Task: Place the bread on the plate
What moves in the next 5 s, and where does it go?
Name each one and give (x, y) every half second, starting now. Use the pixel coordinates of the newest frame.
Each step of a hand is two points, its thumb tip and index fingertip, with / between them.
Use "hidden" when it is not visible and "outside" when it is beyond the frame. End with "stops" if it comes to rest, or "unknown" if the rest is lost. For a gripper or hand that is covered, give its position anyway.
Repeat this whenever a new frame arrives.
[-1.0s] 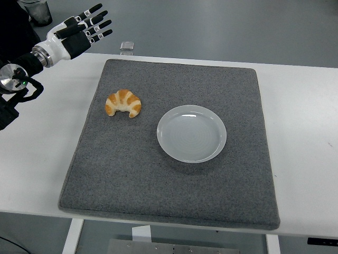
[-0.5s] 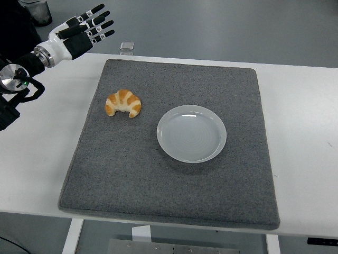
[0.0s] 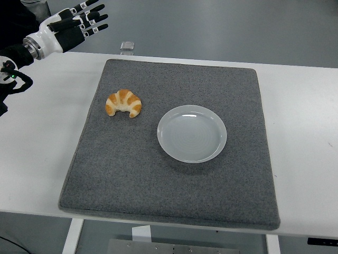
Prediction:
golden croissant: (123, 103) (123, 103) (123, 103) (123, 103) (123, 103) (123, 103) (123, 103) (123, 102) (122, 96) (120, 62) (126, 24)
black and white robot hand: (99, 14)/(98, 0) (104, 27)/(107, 0) (106, 58)/(117, 20) (106, 82)/(121, 42) (113, 100)/(128, 62) (118, 109)/(134, 74) (123, 114)/(138, 83) (125, 113)/(138, 96) (126, 105)/(137, 91) (123, 72)/(134, 56) (129, 36)/(142, 17)

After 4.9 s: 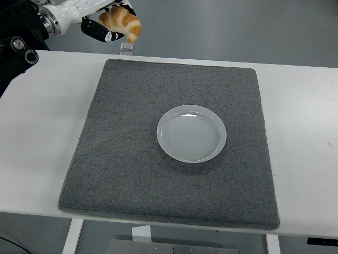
golden croissant: (120, 23) (156, 30) (197, 44) (206, 62) (203, 83) (198, 109) (196, 125) (194, 128) stops
black and white robot hand: (124, 35)/(136, 16) (158, 42)/(174, 23) (198, 56)/(218, 37) (206, 73)/(227, 56) (204, 93)/(223, 80) (198, 117)/(216, 105) (196, 131)/(213, 121) (193, 136)/(215, 120) (190, 133)/(218, 103) (190, 104)/(210, 60) (167, 52)/(171, 7)

